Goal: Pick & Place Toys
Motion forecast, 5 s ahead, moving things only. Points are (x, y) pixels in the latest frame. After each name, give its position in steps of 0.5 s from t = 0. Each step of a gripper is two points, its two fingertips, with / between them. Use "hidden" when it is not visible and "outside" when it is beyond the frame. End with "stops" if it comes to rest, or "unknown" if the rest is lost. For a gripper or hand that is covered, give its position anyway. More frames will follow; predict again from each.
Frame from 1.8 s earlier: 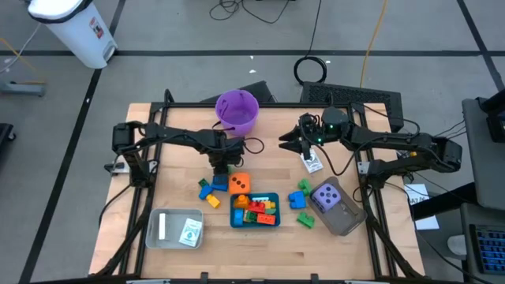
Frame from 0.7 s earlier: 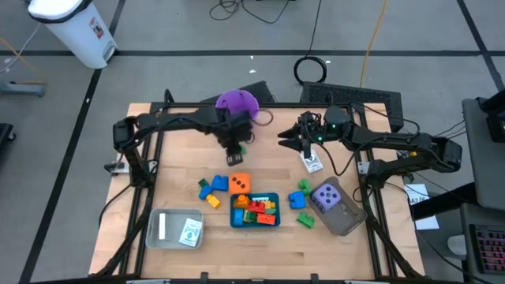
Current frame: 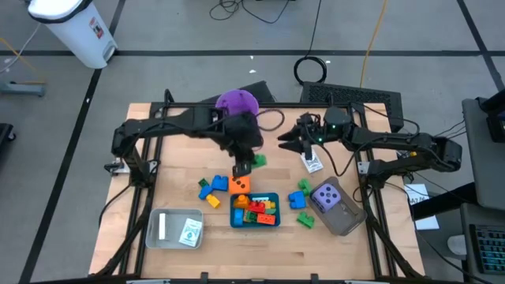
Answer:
large green block: (257, 161) (264, 170) (252, 197) (248, 213) (245, 211) (241, 207) stops
robot's left gripper: (254, 157)/(254, 162) (260, 167)/(261, 171) (248, 195)/(249, 199) (243, 208)/(244, 212) (240, 207)/(240, 211) (240, 200)/(242, 211) (218, 177)/(221, 189) (195, 165)/(203, 174) (191, 175)/(199, 183) (188, 174)/(197, 182) (186, 170)/(195, 177)
robot's right gripper: (278, 145)/(277, 139) (278, 160)/(274, 152) (278, 162)/(274, 154) (277, 164)/(274, 156) (277, 165)/(274, 157) (278, 168)/(276, 161) (279, 168)/(276, 161) (279, 168)/(276, 161) (278, 165)/(275, 158) (276, 158)/(275, 151) (276, 156)/(275, 149)

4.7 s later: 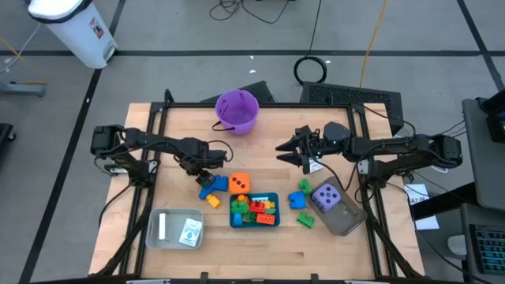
small green block: hidden (204, 183) (206, 183) (207, 183) (207, 183) (207, 183) (206, 184) (205, 184) hidden hidden (239, 121)
robot's left gripper: (188, 172)/(197, 180) (185, 167)/(194, 174) (187, 177)/(198, 182) (192, 175)/(203, 178) (198, 180)/(210, 181) (198, 182)/(210, 181) (194, 184)/(206, 183) (198, 185)/(210, 184) (200, 189)/(211, 188) (204, 181)/(211, 181) (227, 138)/(232, 136)
robot's right gripper: (276, 156)/(275, 149) (276, 156)/(275, 149) (276, 156)/(275, 149) (276, 156)/(275, 149) (276, 157)/(275, 149) (276, 157)/(275, 149) (276, 157)/(275, 149) (276, 157)/(275, 149) (277, 159)/(275, 152) (277, 160)/(275, 153) (281, 149)/(278, 138)

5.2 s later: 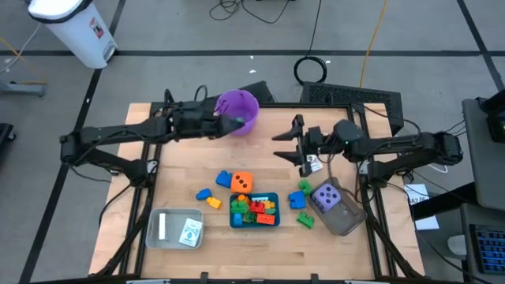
small green block: (239, 121) (260, 125) (271, 135) (271, 134) (271, 133) (275, 131) (283, 129) (292, 126) hidden hidden hidden
robot's left gripper: (240, 127)/(243, 125) (264, 131)/(265, 128) (276, 141)/(278, 139) (276, 142)/(277, 140) (275, 141)/(276, 139) (274, 139)/(275, 137) (274, 130)/(275, 126) (272, 109)/(266, 109) (241, 96)/(229, 102) (207, 134)/(197, 144) (206, 170)/(198, 182)
robot's right gripper: (274, 151)/(273, 138) (269, 143)/(269, 130) (266, 143)/(265, 131) (266, 142)/(266, 130) (267, 139)/(266, 128) (267, 138)/(266, 129) (267, 136)/(267, 128) (287, 130)/(286, 122) (271, 188)/(269, 179) (258, 215)/(258, 208) (264, 204)/(266, 197)

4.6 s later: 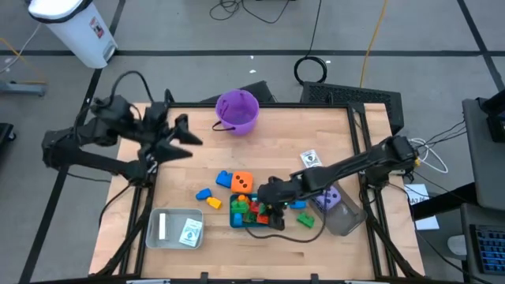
robot's left gripper: (203, 142)/(193, 153) (207, 175)/(199, 187) (209, 191)/(201, 205) (207, 187)/(201, 201) (207, 186)/(201, 200) (211, 176)/(207, 190) (212, 173)/(208, 187) (211, 175)/(208, 189) (211, 175)/(208, 189) (213, 170)/(211, 183) (213, 169)/(211, 182)
robot's right gripper: (260, 215)/(261, 208) (264, 201)/(266, 193) (259, 201)/(262, 191) (252, 167)/(256, 158) (262, 142)/(266, 135) (313, 154)/(322, 149) (303, 157)/(312, 152) (308, 159)/(319, 154) (302, 160)/(317, 155) stops

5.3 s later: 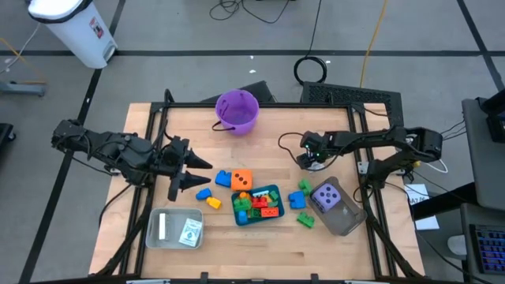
white playing card box: (313, 161) (287, 136) (285, 105) (288, 105) (289, 107) (289, 106) (291, 101) (288, 91) (286, 80) (257, 101) (217, 149)
robot's left gripper: (213, 168)/(212, 181) (215, 157)/(215, 169) (244, 136)/(248, 150) (273, 115)/(282, 129) (281, 109)/(289, 123) (281, 105)/(288, 118) (282, 106)/(286, 112) (282, 104)/(285, 108) (274, 88)/(277, 91) (244, 83)/(247, 86) (211, 150)/(212, 152)
robot's right gripper: (304, 162)/(317, 157) (283, 137)/(293, 135) (287, 99)/(285, 102) (290, 100)/(284, 104) (291, 103)/(283, 107) (290, 104)/(282, 108) (290, 104)/(282, 108) (290, 104)/(282, 108) (292, 105)/(283, 108) (301, 97)/(290, 99) (299, 99)/(289, 101)

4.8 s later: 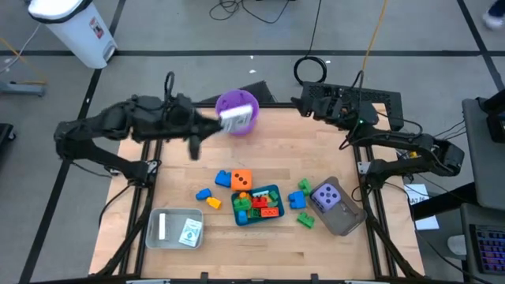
white playing card box: (236, 118) (189, 196) (180, 228) (177, 230) (174, 227) (169, 226) stops
robot's left gripper: (224, 119)/(225, 122) (184, 190)/(186, 192) (175, 224)/(176, 226) (171, 225)/(172, 227) (172, 219)/(176, 225) (167, 222)/(174, 228) (193, 196)/(199, 201) (202, 184)/(205, 191) (201, 187)/(204, 197) (198, 187)/(201, 198) (203, 186)/(205, 195)
robot's right gripper: (302, 97)/(291, 99) (297, 107)/(287, 108) (296, 109)/(287, 110) (293, 112)/(285, 113) (292, 112)/(284, 114) (292, 113)/(284, 114) (292, 113)/(284, 114) (292, 112)/(284, 114) (290, 114)/(283, 115) stops

